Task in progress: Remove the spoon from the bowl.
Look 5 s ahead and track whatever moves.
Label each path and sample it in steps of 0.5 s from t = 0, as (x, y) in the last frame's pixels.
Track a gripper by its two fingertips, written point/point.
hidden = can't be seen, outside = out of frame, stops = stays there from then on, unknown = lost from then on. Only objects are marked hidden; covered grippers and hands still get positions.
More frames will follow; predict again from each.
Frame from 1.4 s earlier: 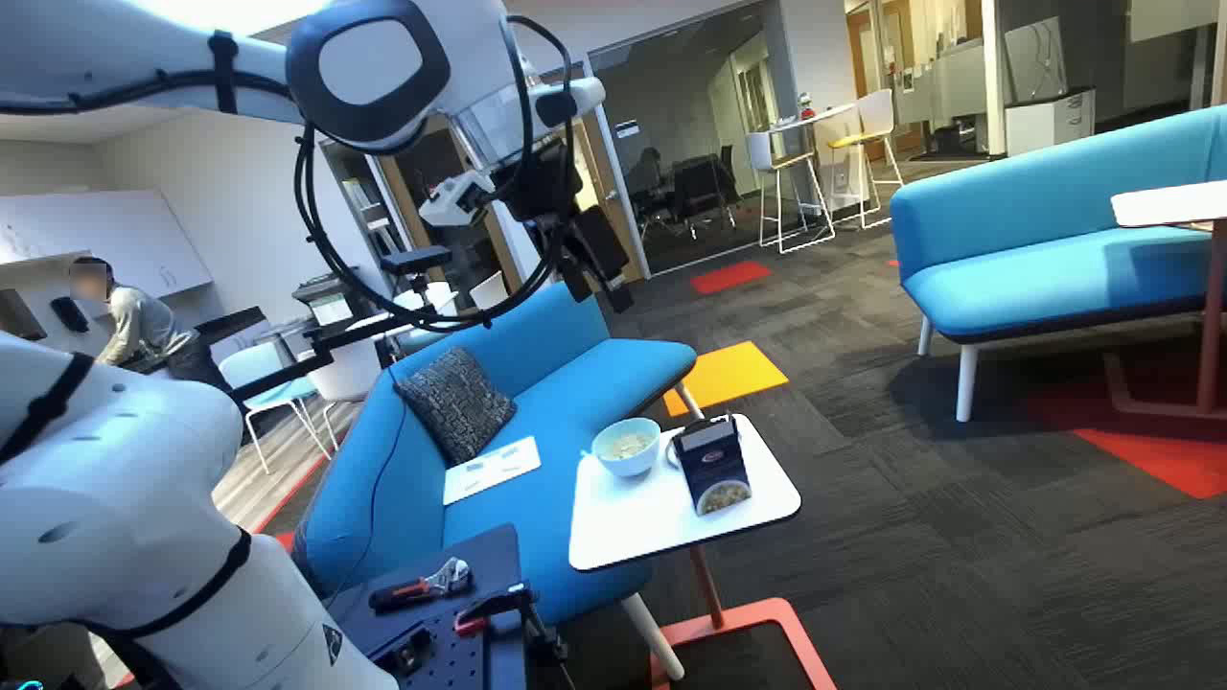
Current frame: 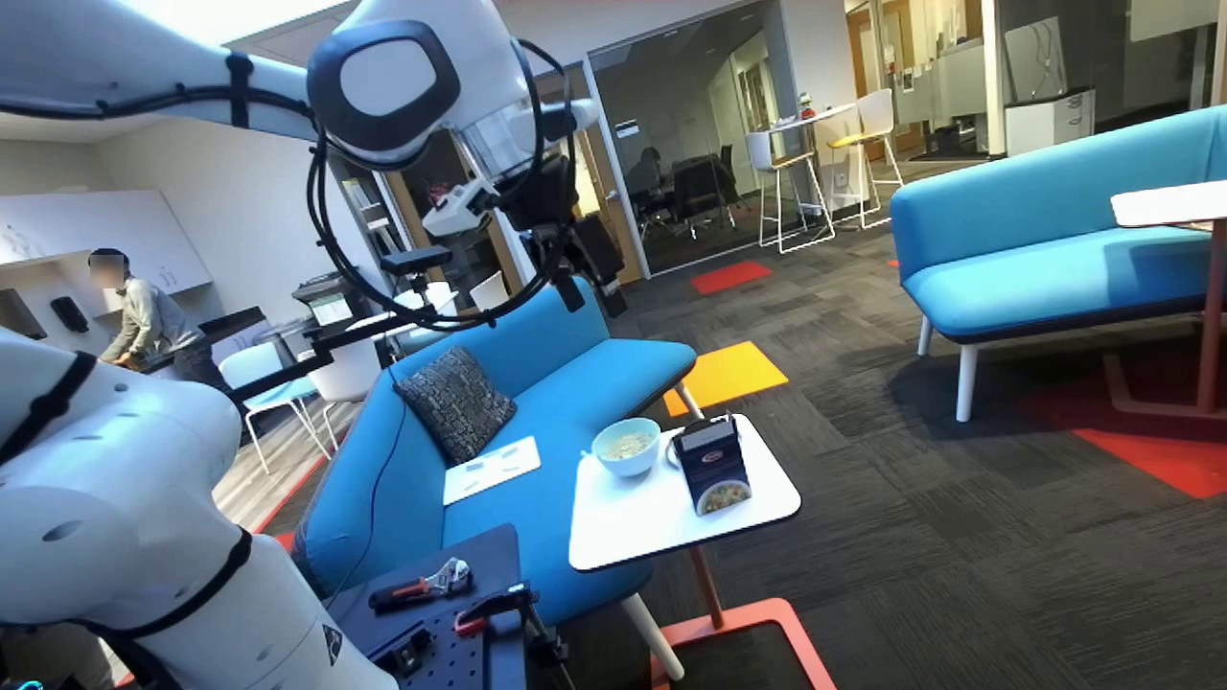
gripper: (618, 313)/(579, 308) (585, 368)/(552, 365) (589, 374)/(556, 370) (602, 416)/(571, 398) (600, 455)/(576, 425) (597, 470)/(576, 435) (585, 472)/(567, 435) (586, 468)/(572, 431) (588, 467)/(578, 430) (586, 462)/(581, 444) (584, 451)/(583, 449)

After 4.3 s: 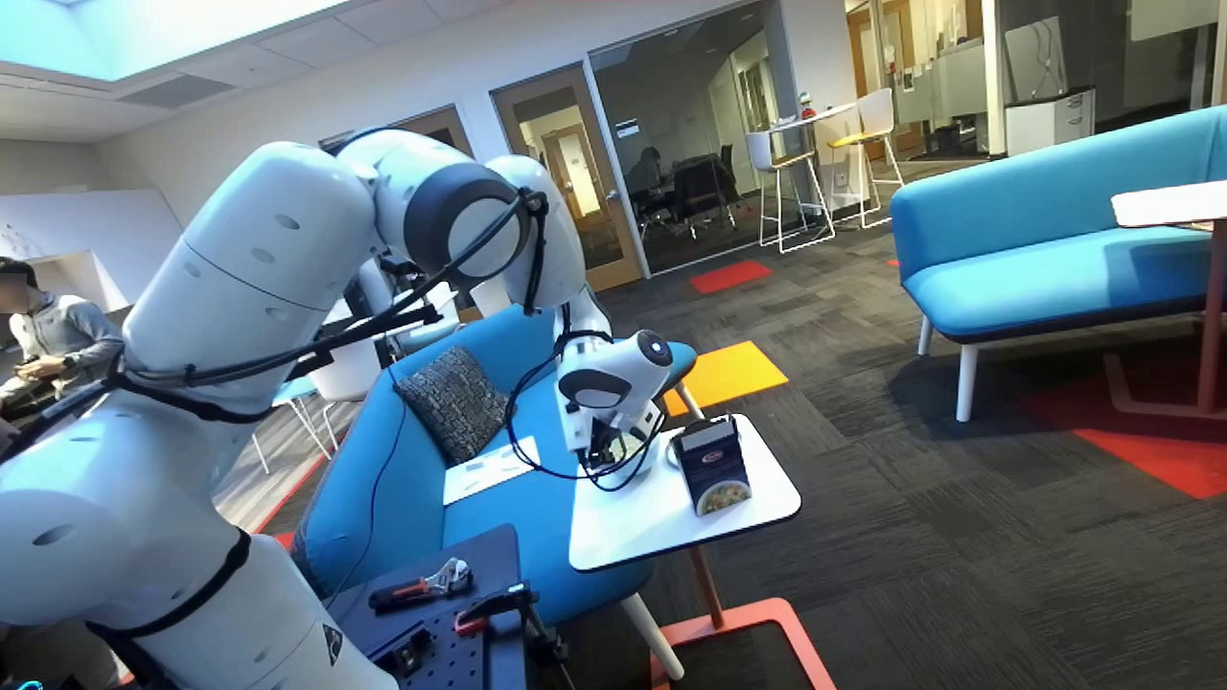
white plastic spoon: (612, 452) (612, 452) (612, 452) (612, 451) (612, 447) (616, 440) (624, 450) (632, 460) (636, 478) (638, 499) (638, 504)
gripper: (586, 465)/(580, 440) (584, 453)/(583, 450) (579, 445)/(578, 443) (581, 446)/(581, 445) (588, 451)/(587, 450) (588, 442)/(587, 441) (588, 443)/(587, 441) (593, 461)/(592, 459) (614, 503)/(613, 501) (614, 505)/(613, 503) (611, 515)/(603, 495)

